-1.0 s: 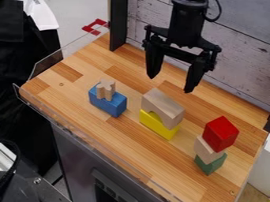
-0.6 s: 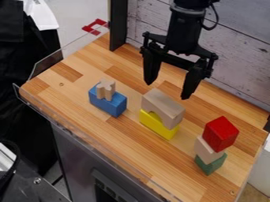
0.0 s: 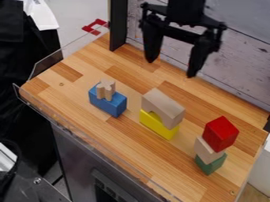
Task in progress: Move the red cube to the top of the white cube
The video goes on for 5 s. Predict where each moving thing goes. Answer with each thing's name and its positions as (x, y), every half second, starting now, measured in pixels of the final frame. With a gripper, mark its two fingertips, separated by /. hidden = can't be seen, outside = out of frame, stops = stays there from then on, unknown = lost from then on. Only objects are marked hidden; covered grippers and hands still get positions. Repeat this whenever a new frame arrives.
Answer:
red cube: (220, 134) (220, 134) (220, 134) (219, 133) (219, 133) (214, 128) (195, 106) (176, 85) (152, 79) (127, 76) (110, 76)
black robot gripper: (150, 62)/(190, 77) (174, 83)/(214, 104) (179, 92)/(218, 113) (185, 102)/(221, 123) (190, 112)/(223, 132) (191, 117)/(222, 136) (175, 100)/(202, 113) (159, 83)/(183, 91) (136, 77)/(159, 83) (110, 74)/(133, 78) (94, 75)/(117, 77)

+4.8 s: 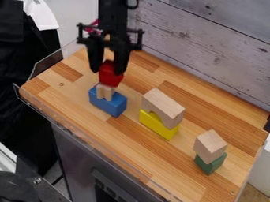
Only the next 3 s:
red cube: (111, 74) (109, 78) (106, 77) (104, 75) stops
black robot gripper: (95, 72)/(118, 75) (92, 78)/(115, 81) (90, 77)/(113, 80) (87, 75)/(110, 78) (90, 65)/(120, 70) (105, 61)/(141, 71) (139, 78)/(175, 95)

